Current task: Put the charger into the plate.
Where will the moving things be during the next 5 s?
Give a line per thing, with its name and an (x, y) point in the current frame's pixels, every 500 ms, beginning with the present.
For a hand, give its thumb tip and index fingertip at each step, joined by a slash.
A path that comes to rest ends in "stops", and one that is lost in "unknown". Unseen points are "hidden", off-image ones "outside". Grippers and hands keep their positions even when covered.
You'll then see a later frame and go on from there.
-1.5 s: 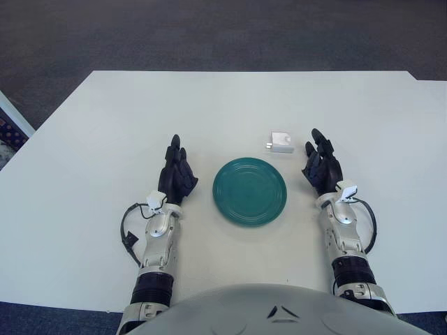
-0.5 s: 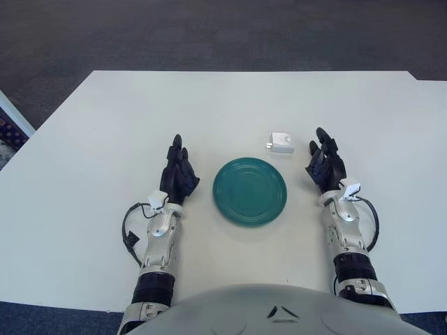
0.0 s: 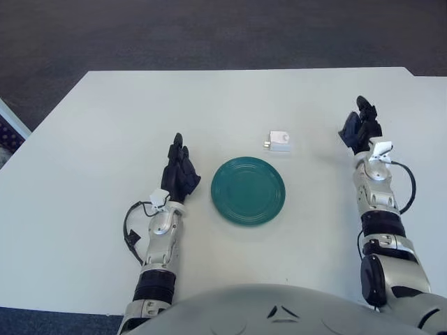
white charger: (279, 141) (279, 141) (280, 141) (280, 142) (280, 141) (280, 141) (282, 140) (286, 139) (290, 139) stops
right robot hand: (353, 112)/(360, 97) (322, 121)/(328, 100) (291, 130)/(296, 103) (267, 137)/(271, 106) (269, 141)/(273, 111) (272, 148)/(275, 119) (275, 150)/(277, 123) (281, 151)/(280, 124) (286, 151)/(284, 125) stops

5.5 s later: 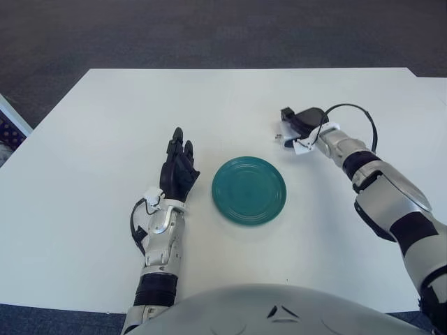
white charger: (289, 132) (273, 100) (241, 135) (233, 160) (234, 174) (236, 186) (236, 192) (237, 196) (240, 200) (240, 195) (242, 191)
green plate: (249, 191) (249, 191) (249, 191) (249, 191) (249, 191) (249, 191) (249, 191) (249, 191) (249, 191) (244, 185) (242, 184)
right robot hand: (285, 144)/(283, 117) (269, 117)/(267, 83) (243, 152)/(228, 118) (239, 177)/(217, 144) (242, 190)/(219, 158) (245, 201)/(221, 170) (246, 208)/(220, 177) (246, 211)/(221, 179) (249, 215)/(225, 184) (252, 212)/(218, 179) (249, 208)/(216, 175)

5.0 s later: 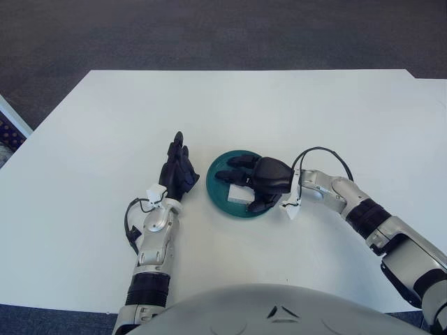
left robot hand: (185, 147)/(179, 133) (185, 147)/(180, 133) (185, 149)/(180, 135) (187, 147)/(181, 134) (184, 151)/(177, 138) (182, 155)/(175, 141) (182, 156)/(175, 142) (181, 156)/(175, 142) (181, 151)/(174, 138) (180, 147)/(173, 133) (187, 143)/(180, 130)
right robot hand: (249, 208)/(216, 175) (253, 186)/(223, 149) (261, 125)/(247, 90) (284, 94)/(291, 74) (288, 118)/(296, 102) (291, 138)/(300, 124) (288, 137)/(295, 124) (286, 137)/(293, 124) (293, 136)/(300, 124) (300, 136)/(308, 124) (296, 136)/(305, 124)

